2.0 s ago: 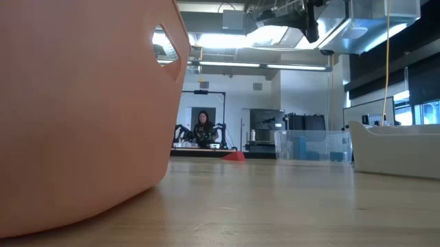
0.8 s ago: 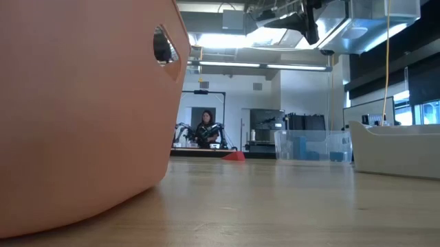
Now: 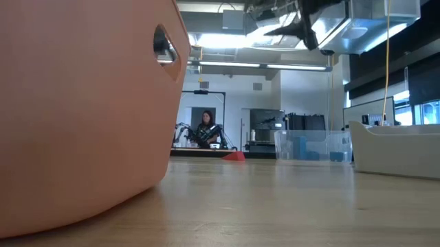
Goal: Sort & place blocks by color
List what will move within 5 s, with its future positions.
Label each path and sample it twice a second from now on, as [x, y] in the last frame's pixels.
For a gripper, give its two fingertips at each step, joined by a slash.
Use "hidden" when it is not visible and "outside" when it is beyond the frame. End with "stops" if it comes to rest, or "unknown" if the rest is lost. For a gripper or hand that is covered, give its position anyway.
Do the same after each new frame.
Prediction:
red wedge block: [234, 156] [234, 156] [234, 156] [234, 156] [234, 156] [245, 157] [255, 158] [259, 158] stops
robot's left gripper: [142, 120]/[156, 117] [171, 22]/[176, 1] [165, 2]/outside [164, 4]/outside [163, 7]/outside [163, 10]/outside [165, 14]/outside [165, 16]/outside stops
robot's right gripper: [254, 5]/[263, 33] [235, 82]/[251, 92] [229, 142]/[247, 147] [237, 144]/[238, 144] [233, 145]/[233, 146] [236, 152]/[236, 152] [259, 152]/[259, 152] [254, 131]/[254, 131] [250, 113]/[256, 118] [248, 146]/[267, 148] [251, 155]/[268, 156]

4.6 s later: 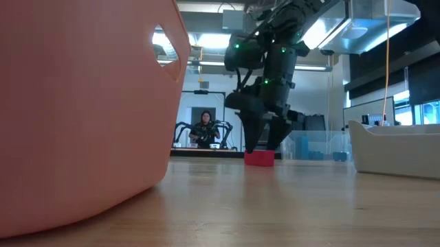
red wedge block: [259, 158] [260, 158] [261, 158] [260, 158] [223, 80] [208, 2] [211, 3] [209, 6] [186, 19] [163, 32] hidden
robot's left gripper: [165, 17]/outside [165, 17]/outside [165, 17]/outside [165, 17]/outside [168, 11]/outside outside [208, 1]/outside outside outside [171, 21]/[171, 20] [127, 68]/[127, 68]
robot's right gripper: [248, 150]/[268, 152] [252, 155]/[267, 156] [254, 156]/[266, 157] [255, 159]/[264, 159] [228, 93]/[233, 97] outside/[206, 3] outside/[212, 9] outside/[211, 3] outside/[216, 13] [263, 31]/[268, 57] [285, 70]/[294, 91]

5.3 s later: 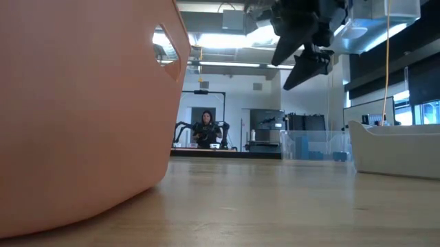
robot's left gripper: [129, 104]/[129, 103] [127, 132]/[127, 132] [124, 135]/[124, 135] [126, 136]/[127, 136] [124, 136]/[129, 136] [136, 114]/[147, 112] [157, 49]/[164, 39] outside outside outside outside
robot's right gripper: [275, 67]/[286, 90] [267, 64]/[281, 87] [266, 64]/[281, 87] [261, 59]/[276, 84] [260, 60]/[275, 84] [258, 57]/[272, 82] [247, 49]/[262, 71] [251, 16]/[263, 43] [255, 5]/[265, 35] stops

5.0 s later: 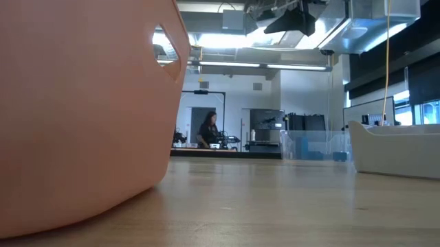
robot's left gripper: outside outside [108, 10]/[108, 10] [109, 58]/[109, 58] [103, 59]/[103, 59] stops
robot's right gripper: [255, 2]/[265, 33] [255, 0]/[264, 32] outside/[264, 31] outside/[264, 32] outside/[265, 32] [267, 9]/[274, 36] [333, 8]/[332, 9] [361, 10]/[361, 10] [351, 43]/[351, 43] [345, 60]/[345, 60] [345, 62]/[345, 62]

